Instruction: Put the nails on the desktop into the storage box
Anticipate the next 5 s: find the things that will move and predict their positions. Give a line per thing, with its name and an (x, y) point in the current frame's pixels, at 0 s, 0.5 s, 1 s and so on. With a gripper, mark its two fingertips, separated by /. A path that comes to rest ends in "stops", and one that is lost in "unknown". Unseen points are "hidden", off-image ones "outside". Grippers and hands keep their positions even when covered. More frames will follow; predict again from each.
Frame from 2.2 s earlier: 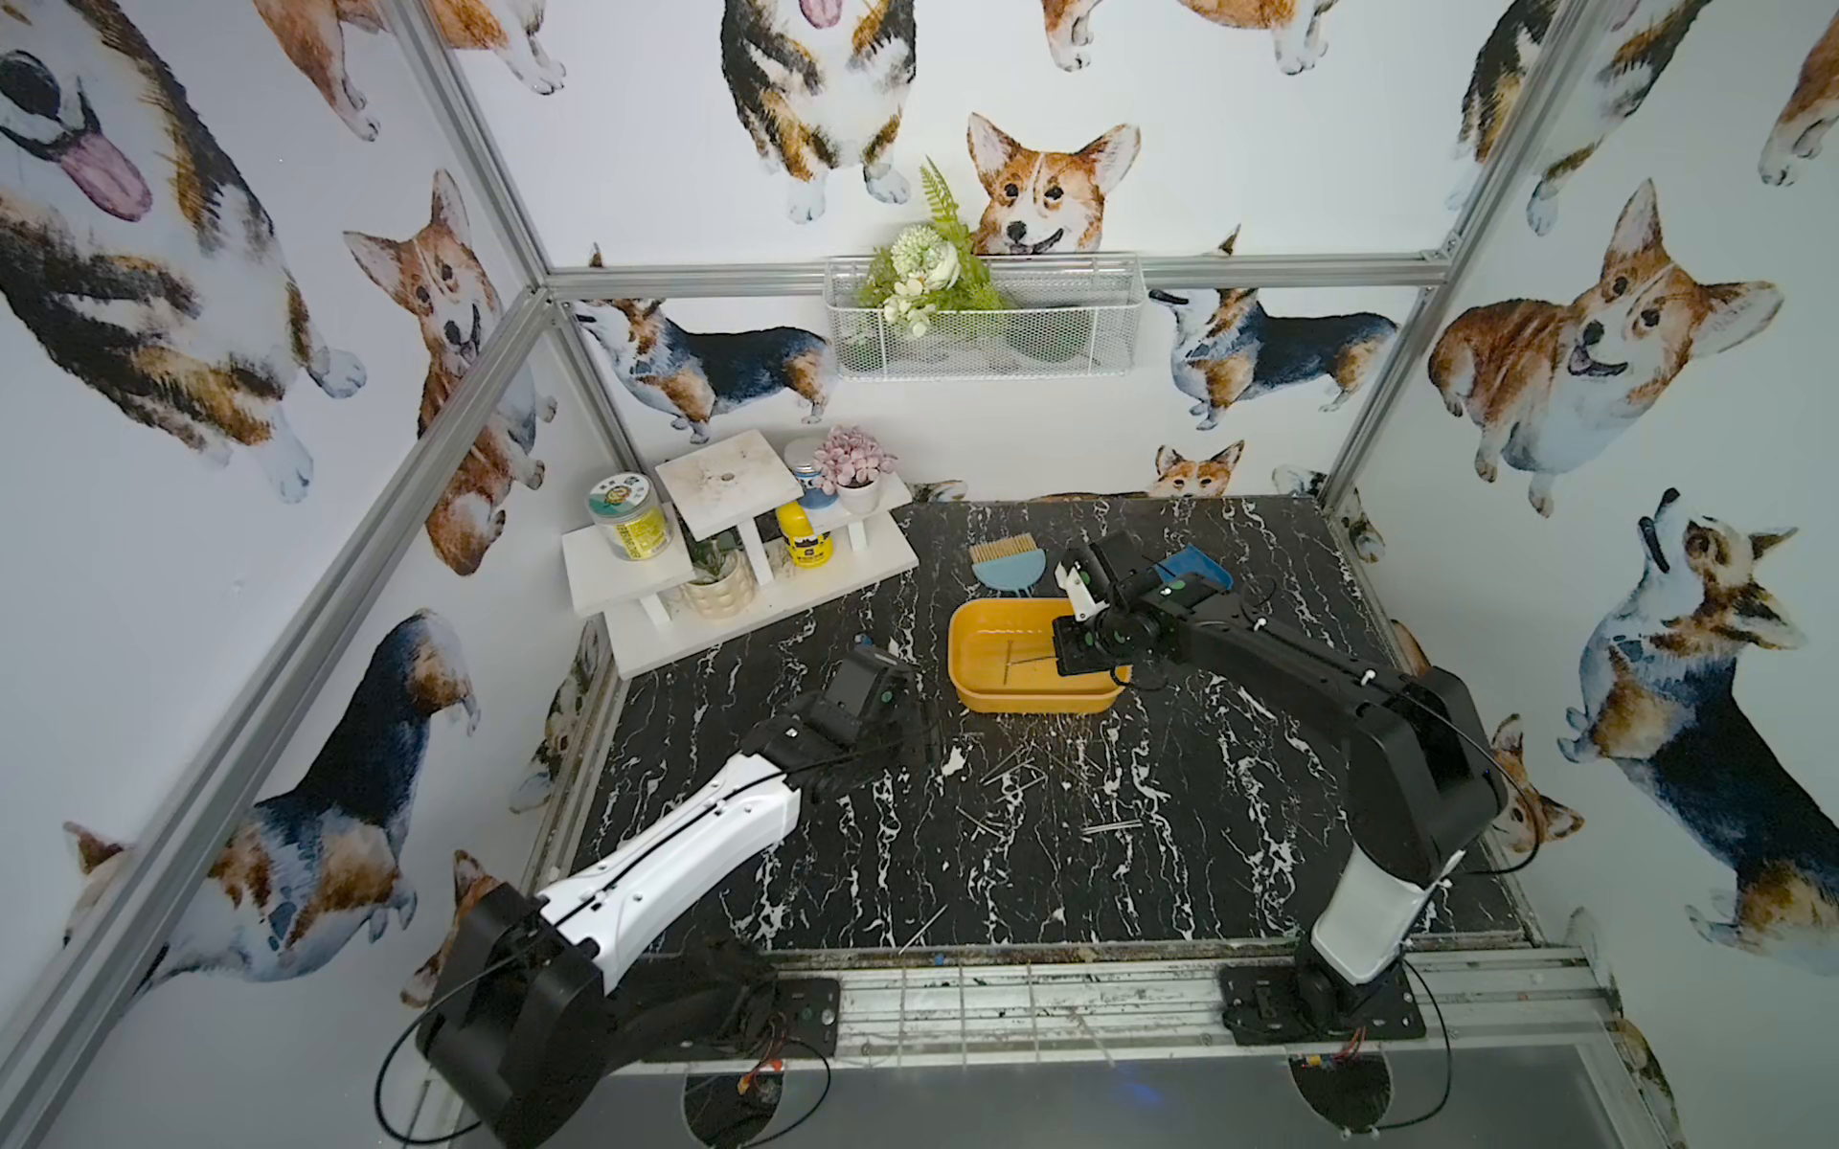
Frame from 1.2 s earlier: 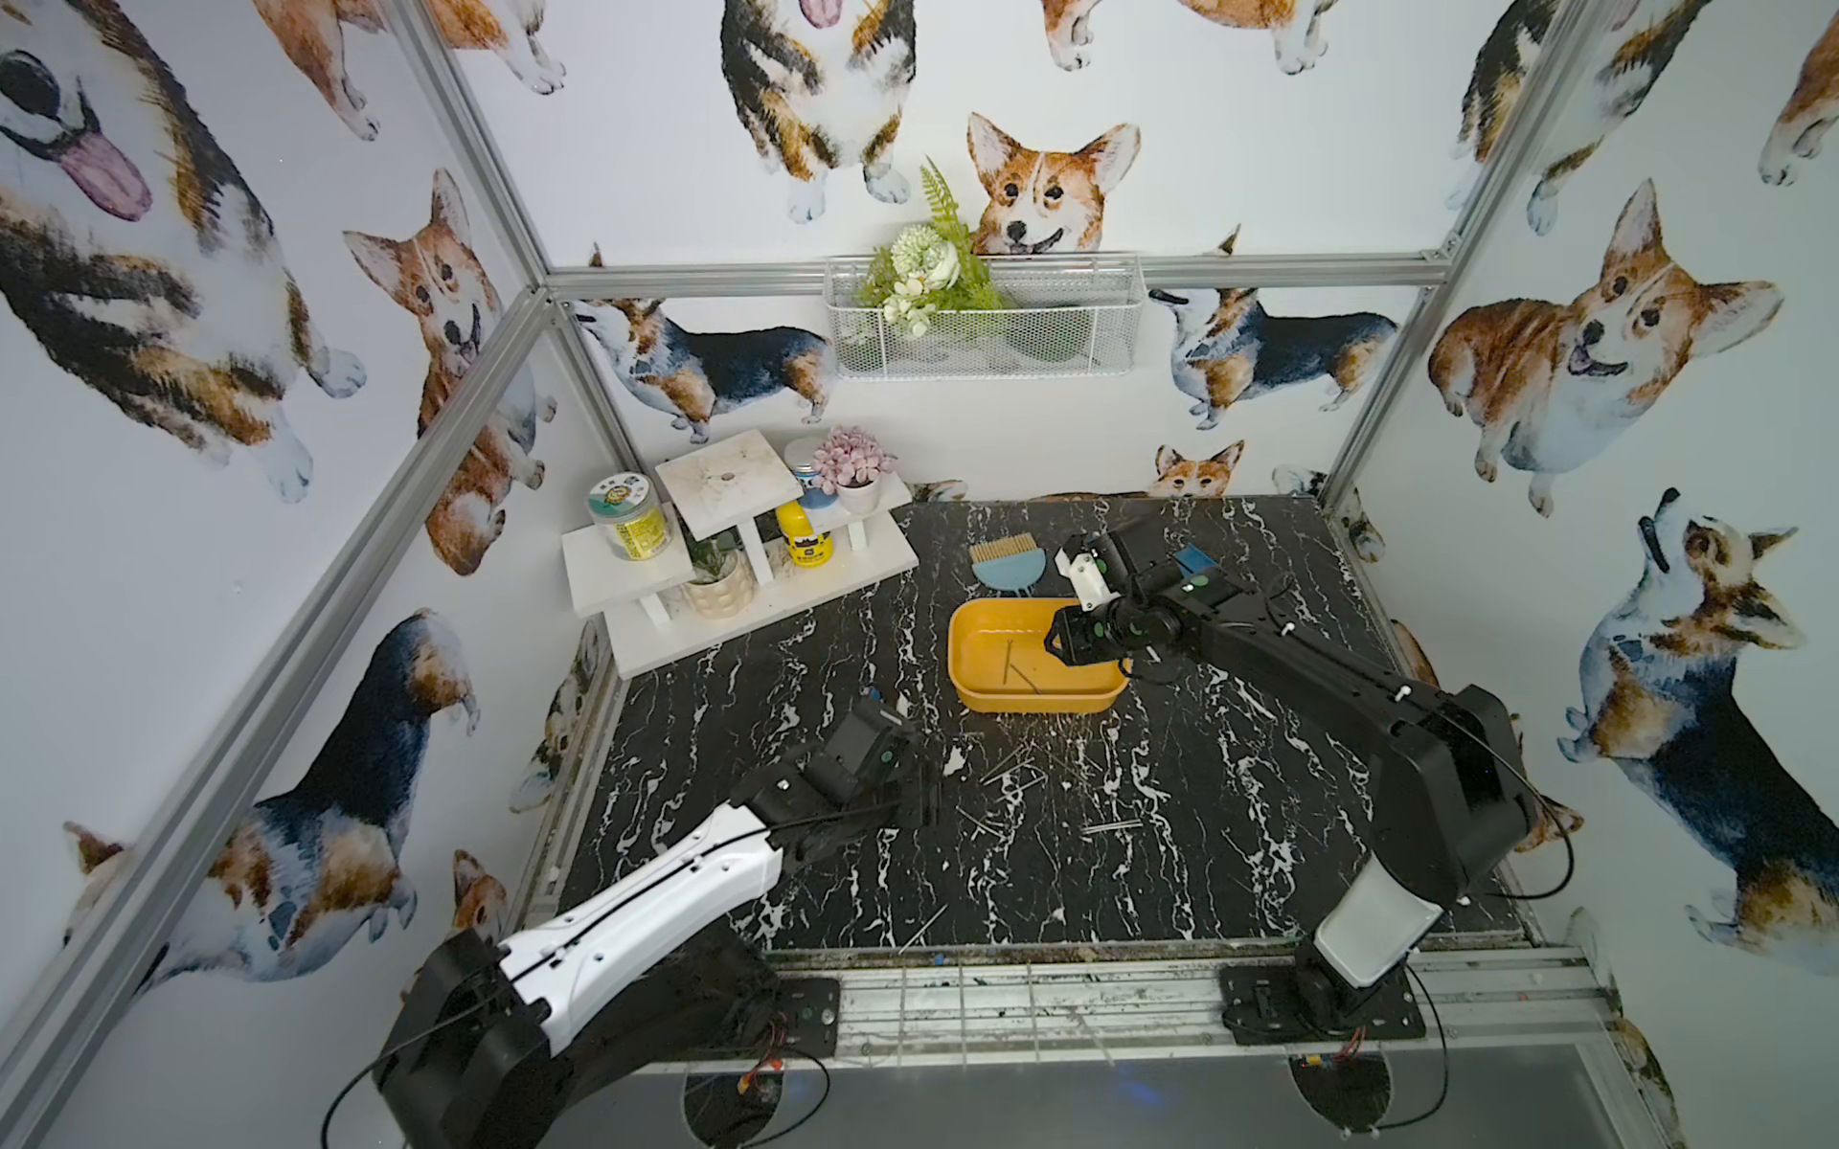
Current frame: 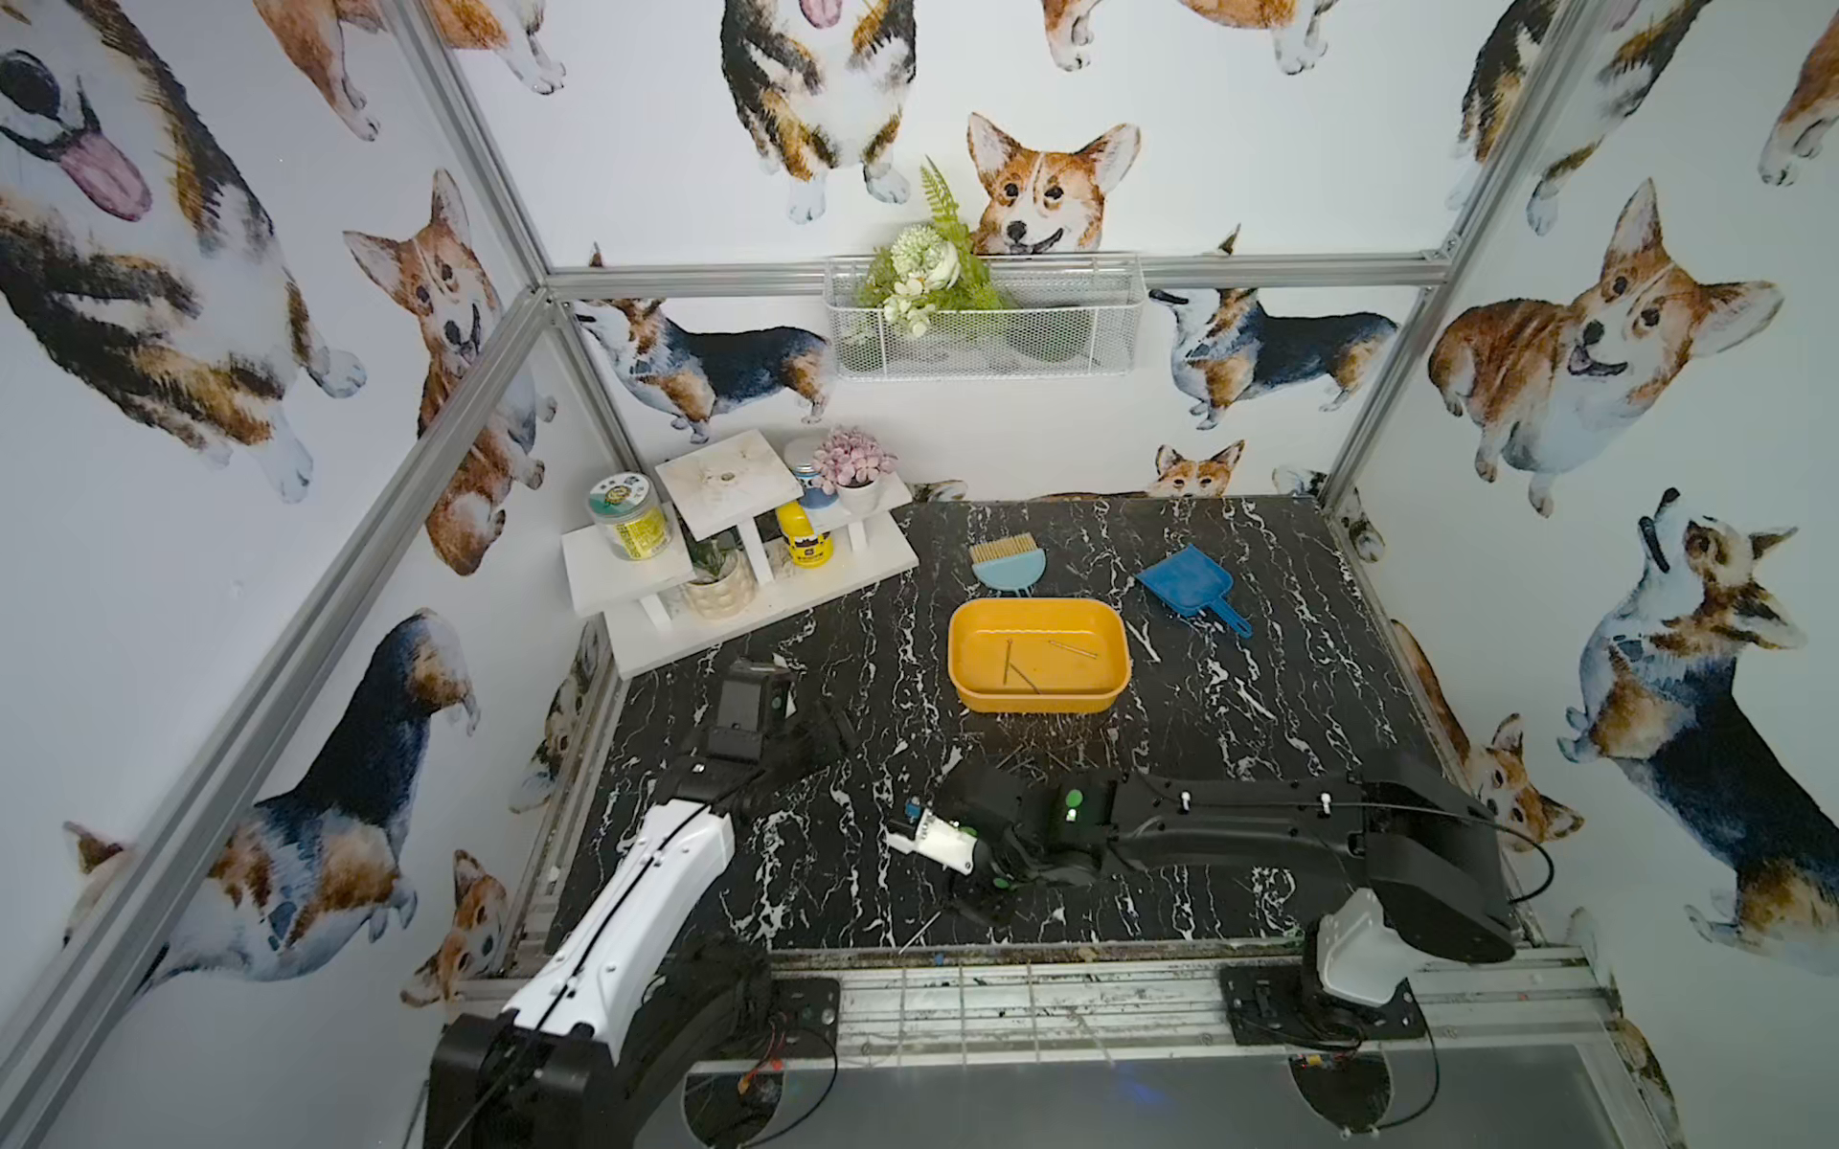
left gripper: (839, 755)/(853, 730) (827, 774)/(841, 748) (825, 780)/(839, 754) (825, 782)/(839, 756) (825, 783)/(839, 757) (825, 784)/(839, 758) (825, 784)/(839, 758) (825, 784)/(839, 758) (837, 795)/(852, 771) (867, 821)/(883, 804) (898, 858)/(914, 845)
right gripper: (954, 902)/(945, 882) (948, 923)/(941, 904) (939, 932)/(933, 917) (935, 934)/(930, 920) (932, 935)/(928, 922) (929, 936)/(926, 925) (922, 920)/(919, 908) (915, 900)/(910, 886) (933, 874)/(927, 859) (989, 840)/(980, 822) (1037, 807)/(1025, 786)

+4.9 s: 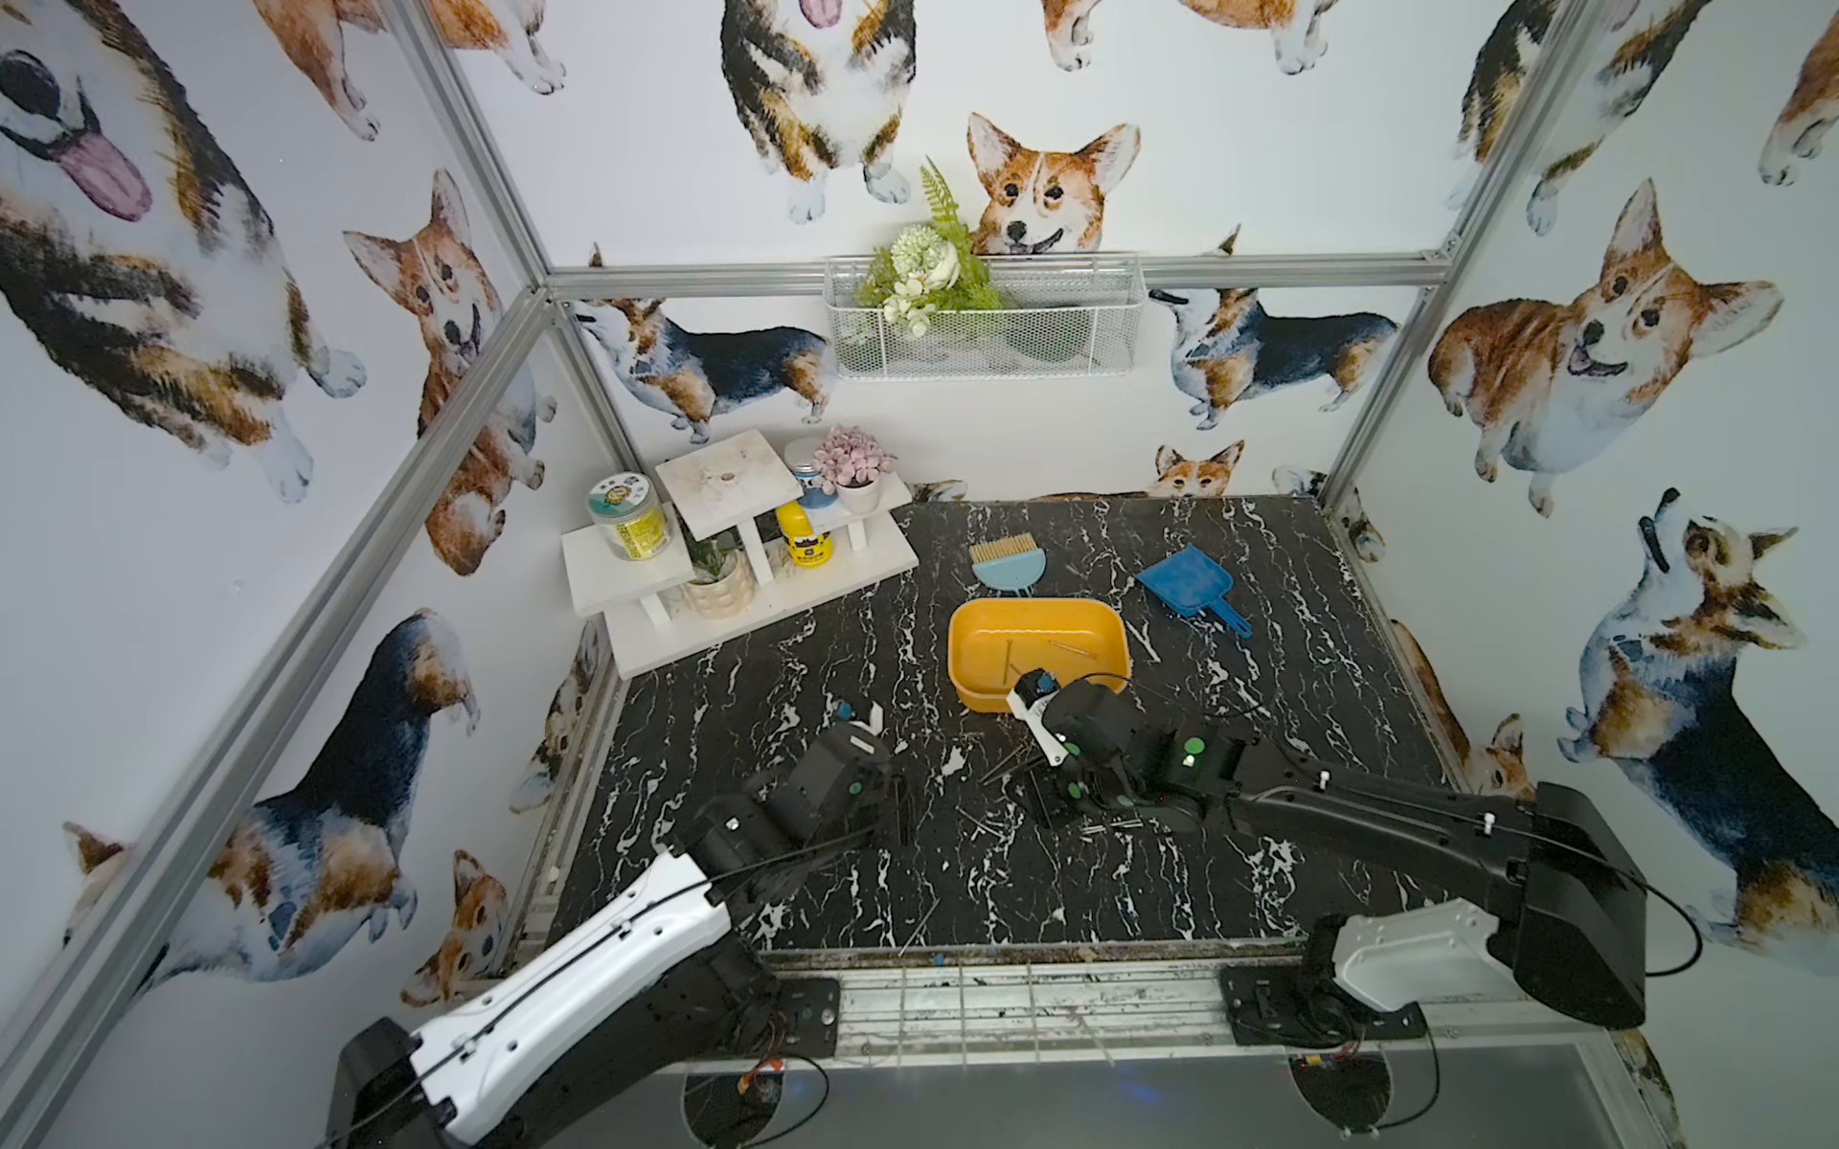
left gripper: (891, 842)/(908, 830) (928, 925)/(940, 905) (945, 931)/(957, 911) (936, 938)/(948, 918) (931, 944)/(942, 924) (931, 948)/(942, 928) (928, 948)/(941, 929) (922, 939)/(937, 925) (917, 945)/(931, 934) stops
right gripper: (1034, 813)/(1023, 793) (1046, 781)/(1034, 761) (1040, 773)/(1029, 753) (1053, 796)/(1041, 776) stops

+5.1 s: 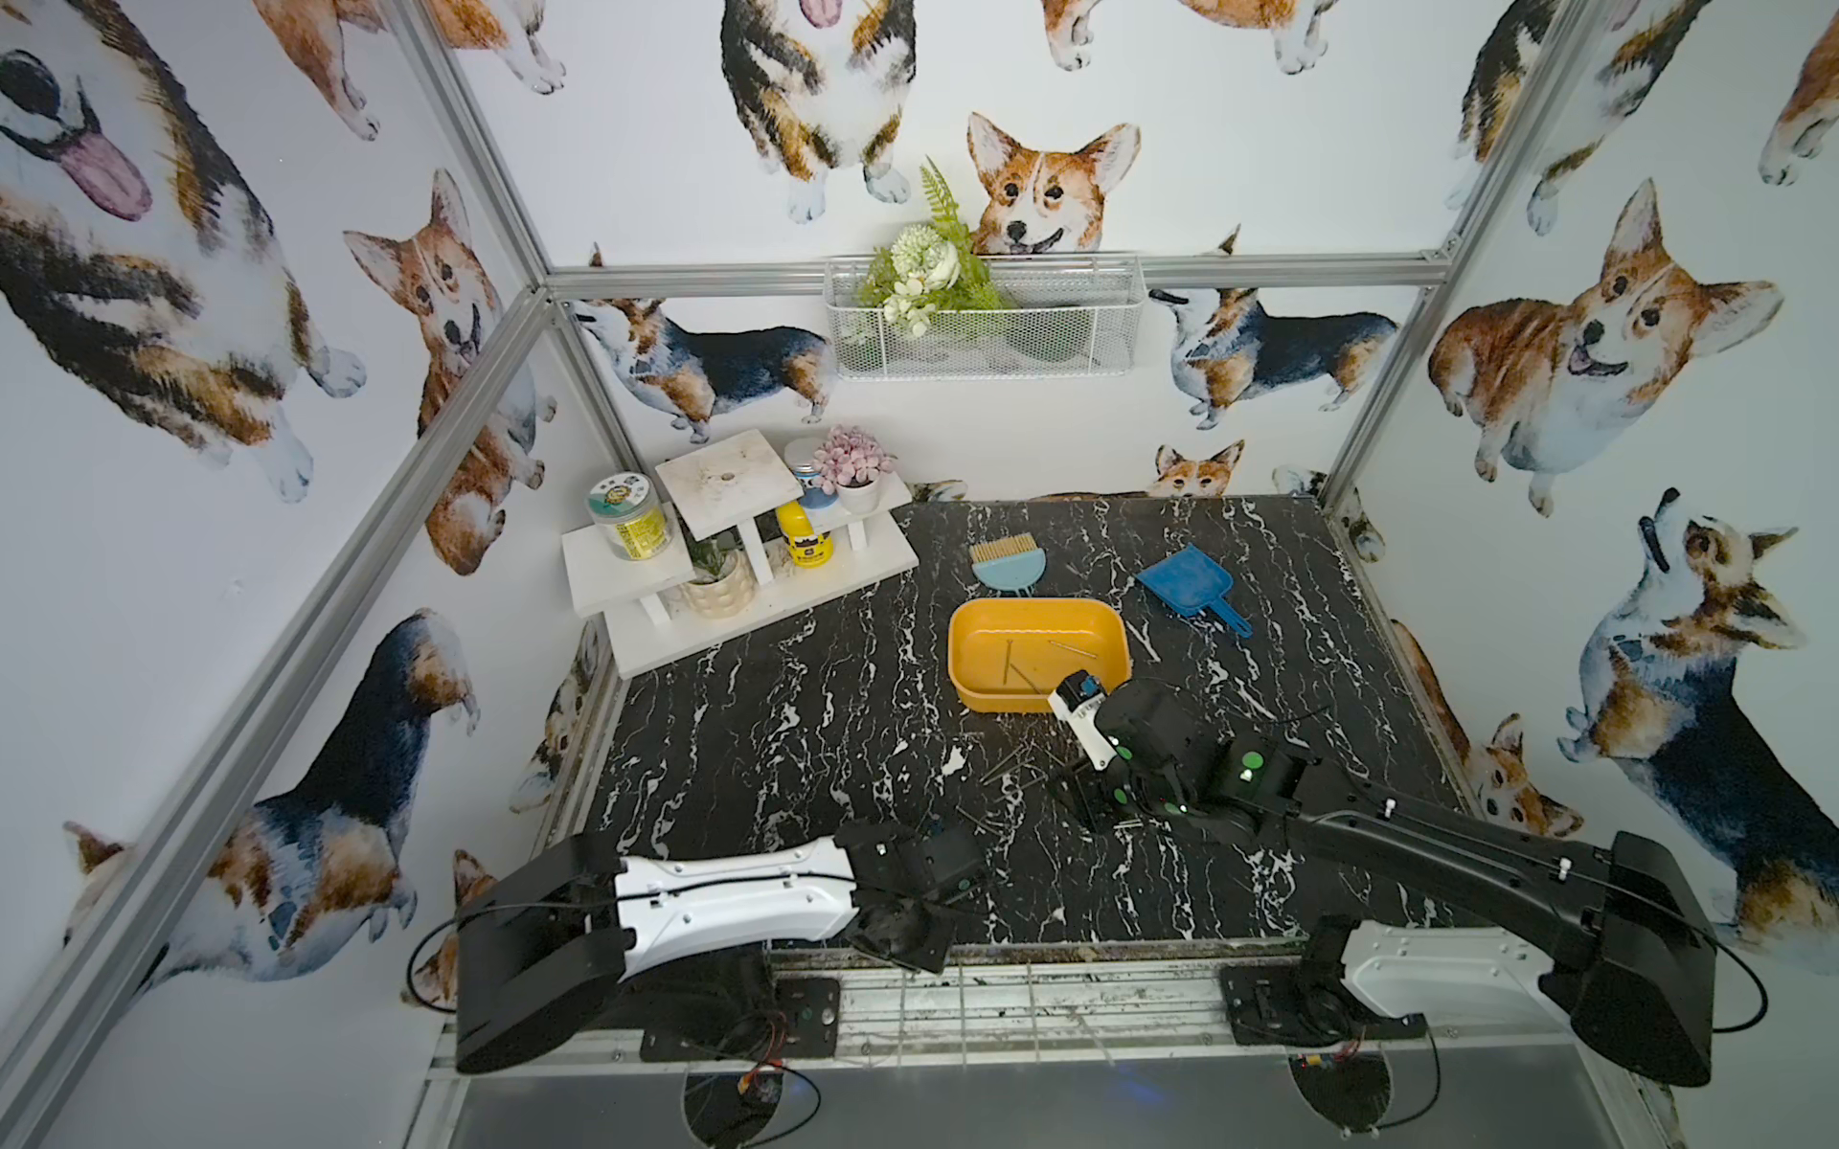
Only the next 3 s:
left gripper: (919, 951)/(928, 942) (913, 884)/(921, 877) (930, 823)/(941, 812) (901, 745)/(919, 732) (790, 679)/(843, 670) (698, 716)/(799, 707) (700, 718)/(814, 709)
right gripper: (1063, 804)/(1052, 784) (1062, 801)/(1051, 781) (1074, 780)/(1063, 760) (1134, 719)/(1129, 697) (1203, 672)/(1211, 649) (1217, 704)/(1232, 683) (1213, 717)/(1236, 702)

